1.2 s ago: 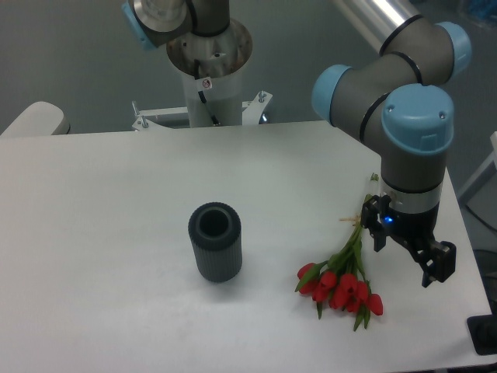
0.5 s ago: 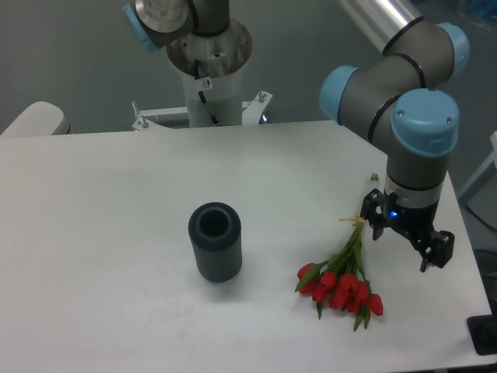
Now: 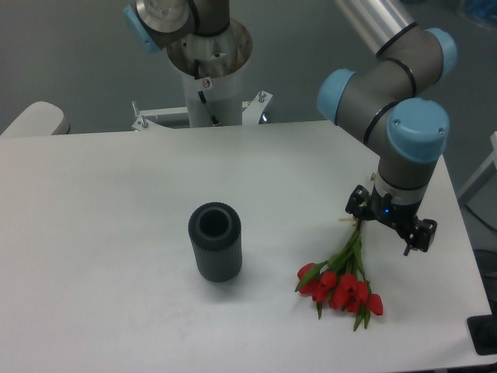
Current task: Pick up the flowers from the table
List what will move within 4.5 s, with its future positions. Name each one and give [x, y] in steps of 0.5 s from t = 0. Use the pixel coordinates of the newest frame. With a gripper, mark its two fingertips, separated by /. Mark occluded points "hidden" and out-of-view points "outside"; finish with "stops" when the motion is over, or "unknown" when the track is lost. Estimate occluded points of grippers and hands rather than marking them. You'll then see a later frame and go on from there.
bunch of red tulips: [344, 276] [344, 276] [344, 276] [344, 276] [344, 276] [342, 277] [343, 284] [331, 296] [314, 310] [300, 320]
gripper: [405, 249]/[362, 226] [387, 241]/[347, 221] [374, 243]/[335, 224] [372, 249]/[335, 231] [369, 248]/[332, 230] [361, 251]/[342, 242] [361, 252]/[350, 246] [364, 268]/[352, 262] [341, 301]/[327, 293] [321, 301]/[307, 293]

